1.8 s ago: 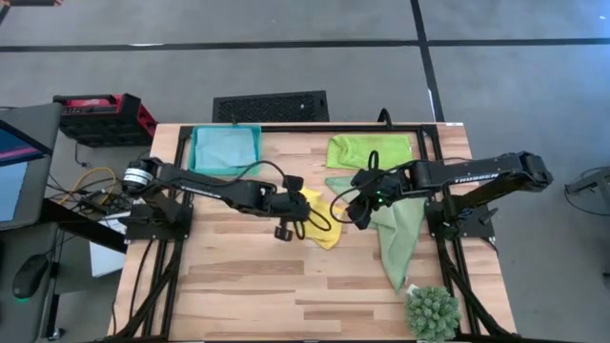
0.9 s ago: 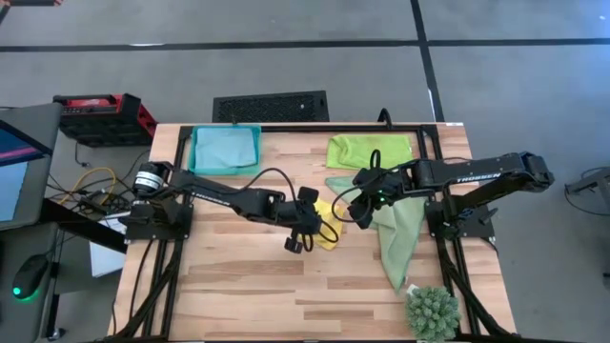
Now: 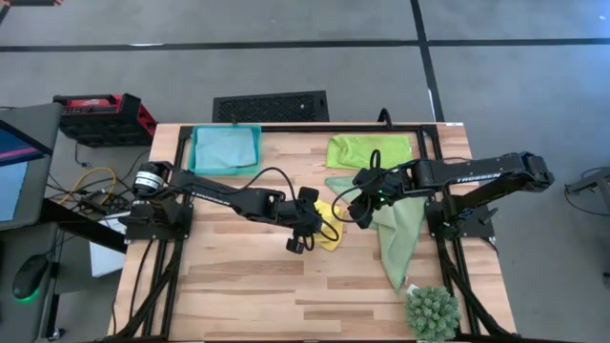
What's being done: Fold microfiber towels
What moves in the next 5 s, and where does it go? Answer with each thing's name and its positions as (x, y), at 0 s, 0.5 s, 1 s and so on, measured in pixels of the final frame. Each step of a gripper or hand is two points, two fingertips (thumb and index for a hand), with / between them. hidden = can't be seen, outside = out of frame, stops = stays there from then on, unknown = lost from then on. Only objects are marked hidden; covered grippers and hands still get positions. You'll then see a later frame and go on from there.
yellow towel: (319, 223) (318, 224) (317, 225) (317, 225) (317, 225) (316, 225) (312, 225) (292, 224) (286, 223) stops
robot's left gripper: (321, 222)/(320, 227) (321, 220)/(319, 230) (290, 207)/(291, 216) (303, 213)/(303, 222) (299, 214)/(299, 223) (301, 219)/(301, 228) (297, 221)/(297, 229) (274, 218)/(273, 227) (274, 208)/(274, 217) (267, 201)/(271, 207) (261, 206)/(266, 210)

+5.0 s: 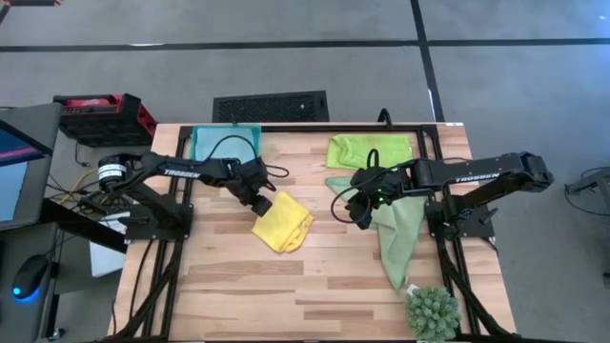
yellow towel: (283, 222) (283, 222) (266, 204) (250, 186) (233, 166) (226, 154) (227, 148) stops
human hand: outside outside outside outside outside outside (193, 338)/(186, 329) (193, 331)/(187, 323) (191, 327)/(184, 319) (188, 325)/(178, 318) outside
robot's left gripper: (261, 206)/(266, 210) (266, 211)/(271, 215) (269, 215)/(270, 216) (250, 192)/(250, 192) (229, 151)/(229, 151) (221, 135)/(221, 135) (226, 133)/(226, 133) (229, 130)/(229, 130) (230, 131)/(230, 133) (221, 118)/(222, 125) (270, 137)/(272, 144)
robot's right gripper: (345, 208)/(348, 202) (346, 208)/(349, 202) (346, 209)/(349, 202) (346, 209)/(349, 202) (346, 208)/(349, 202) (346, 208)/(349, 202) (346, 208)/(349, 202) (346, 208)/(349, 202) (346, 208)/(349, 202) (346, 208)/(349, 202) (358, 202)/(363, 197)

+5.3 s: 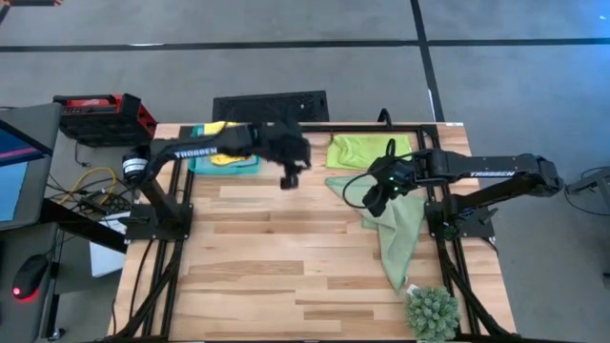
pale green towel: (389, 218) (389, 218) (384, 222) (379, 226) (372, 231) (361, 236) (354, 239) stops
robot's left gripper: (308, 159)/(307, 168) (316, 179)/(318, 186) (316, 179)/(318, 187) (302, 168)/(305, 176) (287, 163)/(290, 172) (273, 170)/(276, 178) (267, 197)/(270, 205) (271, 215)/(274, 222) stops
robot's right gripper: (364, 198)/(368, 193) (372, 199)/(377, 194) (372, 200)/(378, 195) (365, 208)/(371, 203) (343, 229)/(347, 223) (329, 246)/(332, 239) (334, 227)/(338, 220) (353, 201)/(357, 195) (367, 197)/(372, 193) (373, 204)/(379, 200) (372, 201)/(378, 198)

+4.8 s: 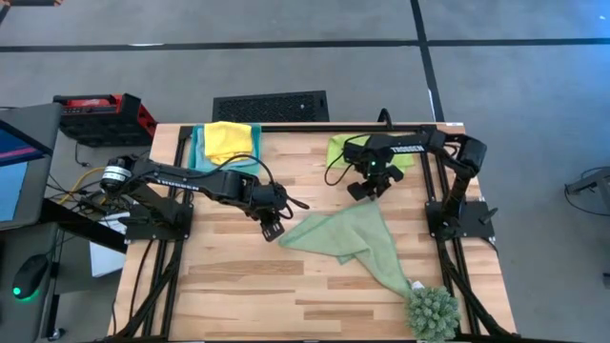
robot's left gripper: (274, 215)/(277, 222) (274, 215)/(277, 222) (274, 215)/(277, 222) (274, 215)/(277, 222) (274, 215)/(277, 222) (274, 215)/(277, 222) (274, 215)/(277, 222) (274, 215)/(277, 222) (274, 215)/(277, 222) (274, 215)/(277, 222) (292, 212)/(294, 220)
robot's right gripper: (371, 200)/(377, 197) (371, 202)/(378, 199) (375, 205)/(381, 203) (372, 205)/(378, 202) (366, 201)/(372, 199) (363, 197)/(369, 196) (364, 198)/(370, 196) (364, 199)/(370, 197) (367, 199)/(368, 198) (346, 184)/(346, 184) (341, 185)/(341, 185)

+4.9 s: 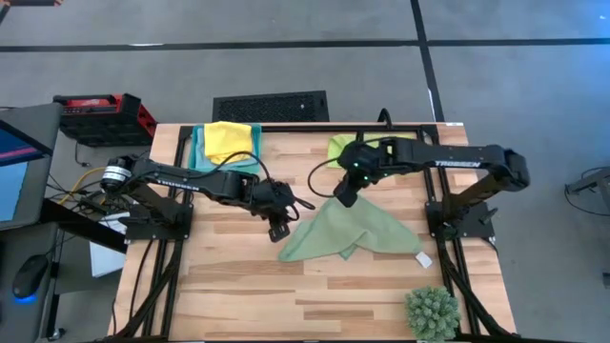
pale green towel: (347, 231) (348, 230) (348, 230) (348, 229) (347, 228) (343, 227) (340, 225) (338, 225) (337, 225) (331, 224) (326, 223)
robot's left gripper: (287, 213)/(290, 220) (319, 201)/(321, 209) (332, 186)/(334, 194) (339, 193)/(341, 201) (341, 193)/(341, 194) (332, 194)/(332, 194) (332, 196)/(332, 196) (322, 202)/(322, 203) (324, 202)/(324, 202) (315, 199)/(315, 199) (310, 196)/(310, 196)
robot's right gripper: (341, 184)/(341, 184) (339, 191)/(339, 191) (338, 190)/(338, 190) (337, 191)/(338, 190) (337, 190)/(337, 190) (336, 195)/(338, 191) (336, 205)/(337, 194) (332, 201)/(332, 190) (327, 211)/(325, 200) (334, 219)/(332, 210) (336, 219)/(334, 211)

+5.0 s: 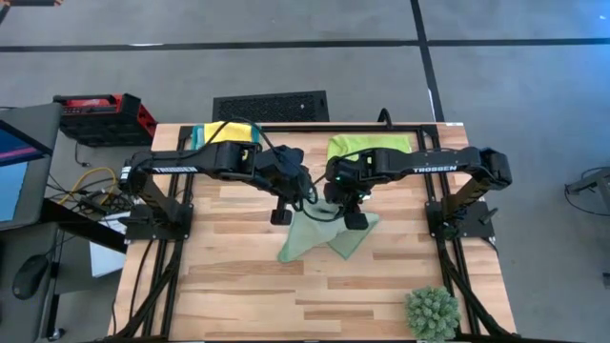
pale green towel: (326, 223) (316, 220) (312, 218) (311, 217) (309, 217) (295, 216) (290, 217) (290, 217) (290, 216) (290, 215) (293, 209)
robot's left gripper: (310, 196)/(310, 196) (297, 197)/(297, 197) (292, 195)/(292, 195) (292, 192)/(292, 192) (292, 191)/(292, 191) (288, 185)/(288, 185) (285, 182)/(285, 182) (284, 182)/(284, 182) (287, 181)/(287, 181) (287, 181)/(287, 181) (284, 173)/(284, 173)
robot's right gripper: (336, 219)/(334, 211) (336, 219)/(334, 211) (333, 219)/(330, 211) (329, 219)/(328, 211) (325, 218)/(325, 211) (323, 214)/(324, 206) (317, 214)/(317, 206) (316, 217)/(316, 209) (313, 211)/(313, 204) (307, 204)/(308, 197) (309, 200)/(311, 193)

